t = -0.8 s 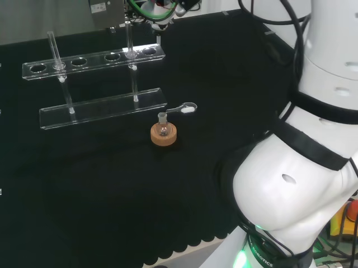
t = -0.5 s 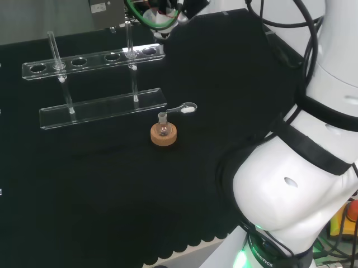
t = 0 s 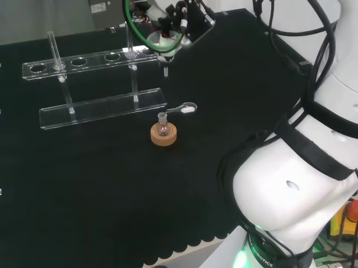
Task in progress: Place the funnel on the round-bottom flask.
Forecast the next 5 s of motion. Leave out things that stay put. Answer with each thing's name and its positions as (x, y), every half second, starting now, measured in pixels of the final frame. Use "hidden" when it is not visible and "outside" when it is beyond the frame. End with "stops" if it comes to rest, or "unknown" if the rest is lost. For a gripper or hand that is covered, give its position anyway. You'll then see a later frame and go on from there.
clear plastic funnel: (165, 51) (167, 69) (165, 76) (163, 84) (162, 89) (160, 92) (159, 94) (162, 94) (162, 96) (162, 98) (162, 100)
robot's hand: (163, 48) (164, 66) (164, 78) (161, 83) (160, 86) (157, 89) (157, 90) (160, 91) (159, 92) (160, 96) (160, 97)

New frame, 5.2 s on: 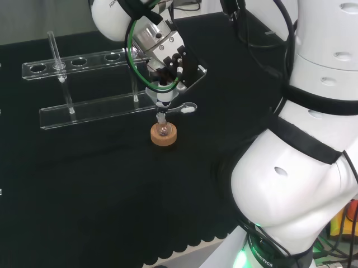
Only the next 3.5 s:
robot's hand: (160, 97) (160, 99) (163, 99) (165, 98) (163, 100) (167, 97) (163, 95) (161, 85)

